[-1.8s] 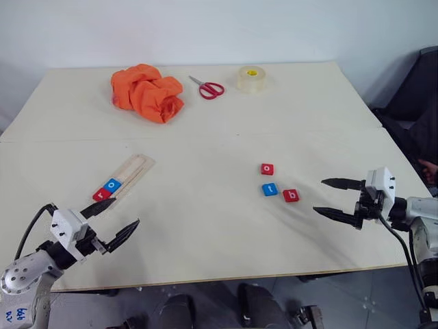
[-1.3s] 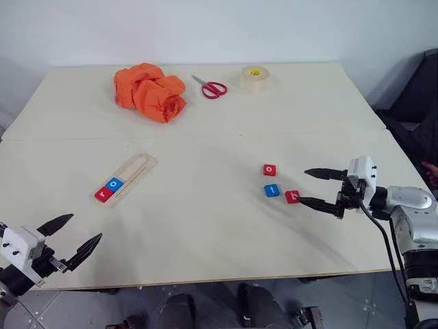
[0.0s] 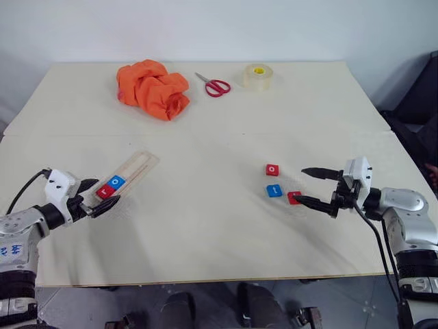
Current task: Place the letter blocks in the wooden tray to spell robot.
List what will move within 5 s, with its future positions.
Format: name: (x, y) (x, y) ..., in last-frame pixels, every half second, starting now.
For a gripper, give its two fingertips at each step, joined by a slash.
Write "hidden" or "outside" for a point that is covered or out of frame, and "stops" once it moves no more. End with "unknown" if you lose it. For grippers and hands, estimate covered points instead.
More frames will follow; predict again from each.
wooden tray: (126, 179) (127, 178) (162, 187) (210, 205) (228, 216) (229, 217) (229, 217) (228, 217) stops
red letter r block: (105, 192) (107, 191) (140, 194) (185, 205) (203, 212) (204, 213) (205, 213) (204, 213) stops
blue letter o block: (116, 182) (119, 181) (153, 189) (199, 203) (217, 212) (218, 214) (219, 214) (218, 214) stops
left gripper: (99, 180)/(120, 196) (107, 180)/(126, 195) (145, 183)/(155, 203) (192, 194)/(195, 219) (209, 198)/(209, 228) (194, 193)/(195, 226) (182, 193)/(183, 226) (182, 197)/(182, 231) (182, 202)/(181, 237) (182, 209)/(180, 245) (182, 206)/(180, 242)
right gripper: (301, 171)/(292, 196) (303, 170)/(293, 196) (305, 175)/(296, 203) (309, 183)/(301, 212) (313, 184)/(303, 213) (320, 191)/(304, 214) (326, 201)/(305, 218) (326, 205)/(302, 220) (315, 196)/(291, 206) (302, 190)/(281, 197) (304, 194)/(288, 198)

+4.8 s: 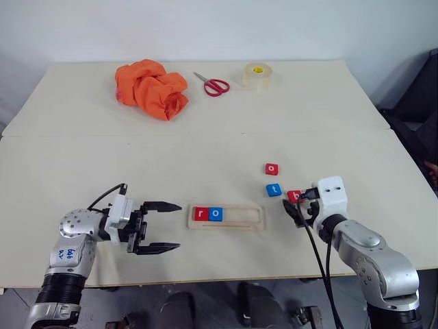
red letter b block: (295, 197) (302, 195) (291, 210) (292, 212) (293, 213) (292, 212) (280, 203) (260, 196) (245, 203) (229, 211) (229, 211)
left gripper: (182, 208)/(180, 245) (182, 203)/(181, 239) (177, 200)/(177, 234) (170, 208)/(169, 242) (162, 217)/(159, 253) (158, 219)/(155, 255) (161, 215)/(159, 243) (161, 207)/(162, 236) (159, 205)/(160, 237) stops
right gripper: (302, 193)/(283, 199) (307, 194)/(295, 197) (298, 208)/(285, 212) (298, 202)/(286, 216) (297, 193)/(290, 220) (290, 200)/(290, 224) (278, 196)/(277, 211) (258, 188)/(257, 204) (243, 195)/(242, 211) (229, 202)/(227, 218) (228, 200)/(227, 221)

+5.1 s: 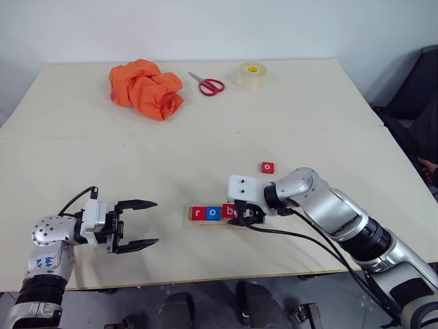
left gripper: (157, 204)/(159, 239) (159, 204)/(160, 239) (160, 204)/(161, 239) (161, 202)/(162, 238) (162, 201)/(164, 236) (163, 202)/(165, 236) (163, 204)/(164, 238) (164, 201)/(166, 235) (167, 198)/(169, 231) stops
right gripper: (228, 200)/(227, 222) (226, 198)/(224, 221) (231, 196)/(231, 199) (229, 201)/(227, 204) (233, 204)/(232, 207) (240, 208)/(239, 211) (234, 211)/(233, 214) (241, 204)/(240, 209) (283, 187)/(273, 200) (320, 179)/(299, 200) (322, 182)/(301, 204)

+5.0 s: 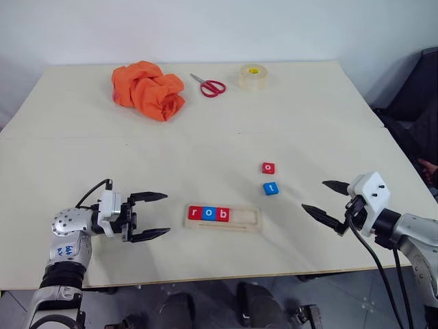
red letter o block: (268, 168) (268, 168) (269, 168) (269, 167) (276, 173) (283, 197) (287, 211) (287, 212) (289, 215) (285, 206) (252, 212)
left gripper: (168, 196)/(170, 229) (168, 204)/(170, 239) (169, 206)/(171, 241) (169, 206)/(172, 241) (169, 204)/(171, 239) (166, 201)/(167, 235) (166, 200)/(165, 235) (166, 205)/(164, 241) (161, 221)/(159, 261) (165, 218)/(164, 258) (167, 211)/(168, 249)
right gripper: (322, 182)/(301, 204) (294, 164)/(270, 176) (284, 164)/(264, 172) (278, 164)/(263, 168) (283, 170)/(268, 172) (292, 193)/(272, 195) (297, 204)/(272, 213) (289, 200)/(279, 230) (285, 206)/(285, 232) (281, 199)/(279, 214) (249, 204)/(247, 219)

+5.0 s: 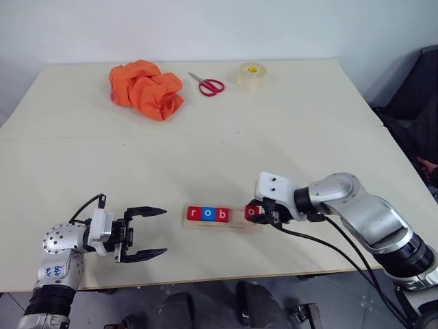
red letter o block: (252, 212) (235, 215) stops
blue letter t block: hidden (271, 188) (270, 188) (270, 188) hidden hidden (272, 188) (271, 188) (269, 188) (275, 188) (281, 188)
left gripper: (167, 211)/(168, 249) (166, 214)/(166, 252) (166, 214)/(166, 251) (166, 213)/(166, 251) (166, 212)/(167, 249) (167, 209)/(169, 246) (167, 207)/(169, 243) (166, 204)/(169, 239) (168, 198)/(171, 233) (169, 201)/(171, 237) (170, 204)/(172, 240)
right gripper: (249, 204)/(247, 219) (231, 206)/(230, 221) (231, 206)/(230, 222) (232, 206)/(231, 221) (238, 199)/(233, 226) (259, 198)/(252, 224) (285, 197)/(275, 224) (326, 196)/(308, 218) (312, 180)/(290, 198) (305, 182)/(286, 195) (298, 185)/(281, 192)

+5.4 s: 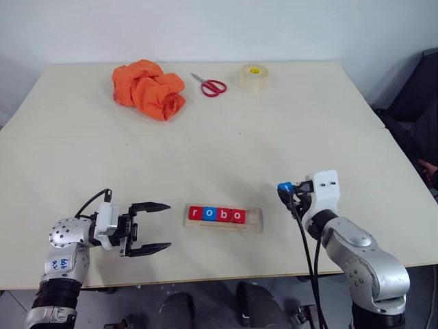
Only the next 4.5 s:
blue letter t block: (285, 188) (291, 208) (288, 211) (288, 212) (287, 208) (279, 204) (266, 209) (252, 214) (249, 217) (253, 217)
left gripper: (171, 207)/(172, 243) (174, 204)/(174, 239) (174, 206)/(175, 241) (174, 209)/(174, 245) (172, 216)/(173, 254) (171, 219)/(172, 257) (171, 218)/(172, 256) (171, 216)/(172, 254) (171, 216)/(173, 253) (173, 215)/(175, 252)
right gripper: (293, 186)/(278, 189) (298, 206)/(283, 208) (296, 200)/(272, 204) (297, 193)/(281, 216) (290, 196)/(284, 218) (279, 196)/(275, 211) (265, 201)/(262, 217) (251, 206)/(249, 223) (247, 208)/(246, 224) (252, 208)/(252, 225)

